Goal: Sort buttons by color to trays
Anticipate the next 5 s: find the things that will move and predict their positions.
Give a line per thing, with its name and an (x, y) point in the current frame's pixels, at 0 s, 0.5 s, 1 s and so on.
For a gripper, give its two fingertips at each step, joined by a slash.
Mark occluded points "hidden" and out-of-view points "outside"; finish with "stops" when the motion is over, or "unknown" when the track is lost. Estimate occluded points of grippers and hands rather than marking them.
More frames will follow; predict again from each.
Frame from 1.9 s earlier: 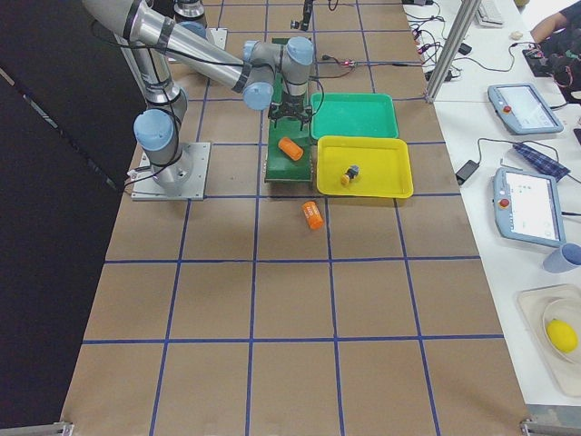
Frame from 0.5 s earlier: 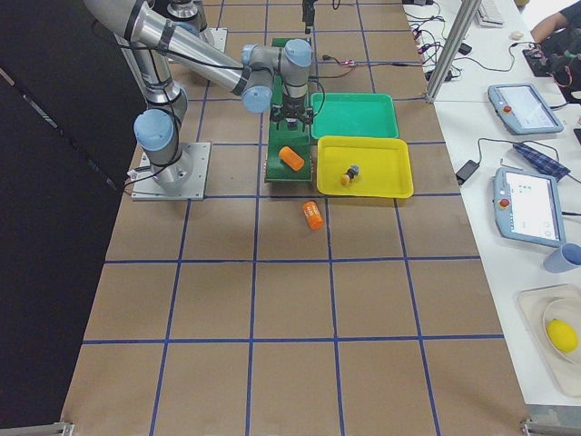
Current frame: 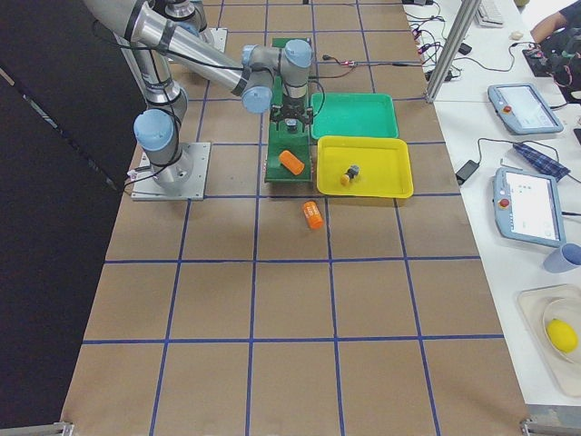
plain orange cylinder: (291, 163) (291, 166) (290, 180) (287, 202) (287, 222) (300, 237) (311, 251) stops
green push button: (291, 124) (291, 126) (292, 128) (293, 129) (297, 129) (322, 122) (340, 120) (337, 126) stops
robot's left gripper: outside/(305, 7) outside outside outside outside outside outside outside outside outside outside
robot's right gripper: (279, 129)/(302, 132) (278, 130)/(301, 133) (278, 131)/(301, 134) (282, 134)/(297, 136) (290, 134)/(300, 135) (318, 125)/(328, 126) (337, 122)/(346, 122) (327, 116)/(348, 116) (317, 109)/(341, 110) (299, 114)/(324, 117) (289, 119)/(313, 123)

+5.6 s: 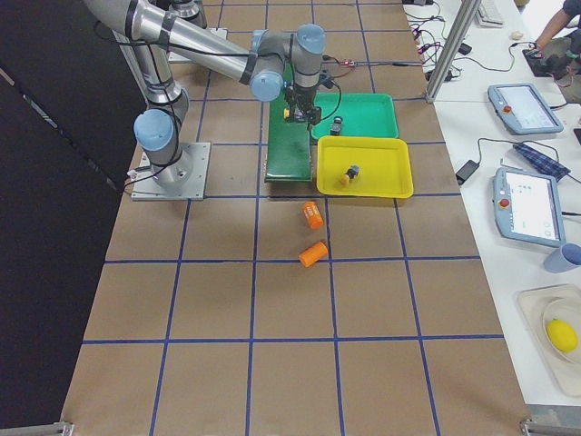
yellow push button: (294, 114) (294, 118) (294, 121) (294, 124) (294, 128) (295, 130) (309, 128) (328, 136) (349, 148) (360, 154) (360, 154)
robot's right gripper: (293, 115)/(309, 129) (298, 114)/(303, 132) (300, 115)/(299, 133) (302, 116)/(301, 133) (302, 118)/(301, 135) (302, 125)/(301, 136) (308, 124)/(308, 132) (350, 130)/(351, 138) (357, 132)/(359, 149) (327, 119)/(328, 137) (304, 109)/(305, 126)

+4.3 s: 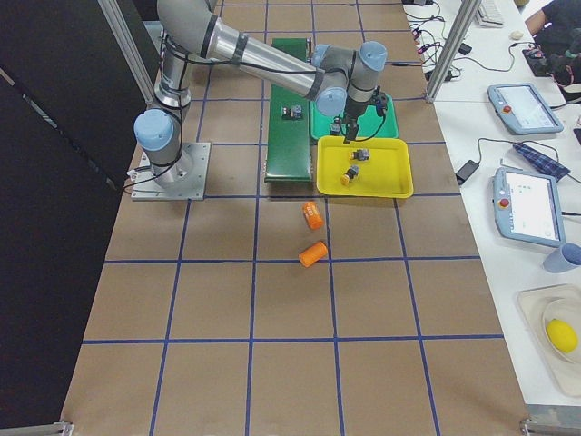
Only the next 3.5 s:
green push button: (291, 113) (291, 116) (291, 119) (298, 118) (305, 117) (316, 116) (332, 118) (347, 119)
robot's right gripper: (344, 125)/(346, 143) (311, 113)/(312, 131) (301, 107)/(302, 123) (297, 111)/(299, 125) (297, 119)/(298, 126) (333, 109)/(334, 116) (356, 108)/(360, 119) (349, 90)/(354, 105)

